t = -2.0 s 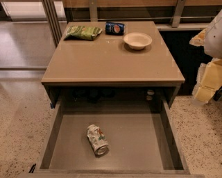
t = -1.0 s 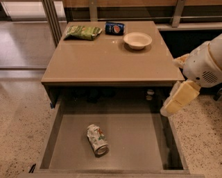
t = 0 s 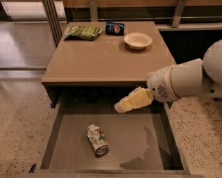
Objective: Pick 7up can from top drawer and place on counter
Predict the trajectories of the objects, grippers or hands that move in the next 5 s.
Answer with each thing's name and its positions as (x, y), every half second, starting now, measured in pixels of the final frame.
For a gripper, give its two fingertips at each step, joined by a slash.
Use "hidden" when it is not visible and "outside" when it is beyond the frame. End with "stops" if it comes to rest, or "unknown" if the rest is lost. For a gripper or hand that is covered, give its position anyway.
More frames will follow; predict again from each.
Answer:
robot gripper with yellow fingers: (117, 108)/(147, 75) (108, 123)/(143, 91) (99, 138)/(132, 106) (98, 139)/(132, 106) (95, 142)/(132, 110) (87, 151)/(123, 120) (79, 155)/(116, 125) (75, 151)/(110, 122) (73, 149)/(107, 120) (73, 149)/(106, 120) (75, 149)/(105, 122)

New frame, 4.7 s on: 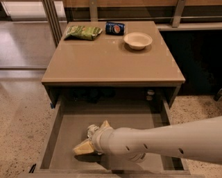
crumpled silver 7up can: (97, 140) (98, 139) (98, 139) (98, 139) (97, 139) (90, 138) (90, 125) (94, 107) (97, 103) (99, 103) (101, 102)
robot gripper with yellow fingers: (74, 151)/(106, 121) (76, 148)/(104, 123) (79, 144)/(102, 123) (82, 140)/(101, 124) (83, 138)/(100, 124) (77, 138)/(93, 123) (77, 126)/(90, 111) (81, 109)/(91, 94) (85, 105)/(92, 89) (87, 107)/(92, 90) (88, 106)/(93, 89)

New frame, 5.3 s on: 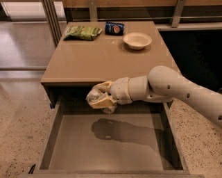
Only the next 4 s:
crumpled silver 7up can: (102, 101) (106, 88) (109, 79) (110, 74) (110, 66) (113, 54) (117, 38) stops
robot gripper with yellow fingers: (89, 104)/(94, 87) (92, 92)/(98, 72) (94, 83)/(101, 62) (96, 78)/(103, 56) (98, 70)/(103, 51) (101, 58)/(106, 40) (105, 41)/(110, 24) stops

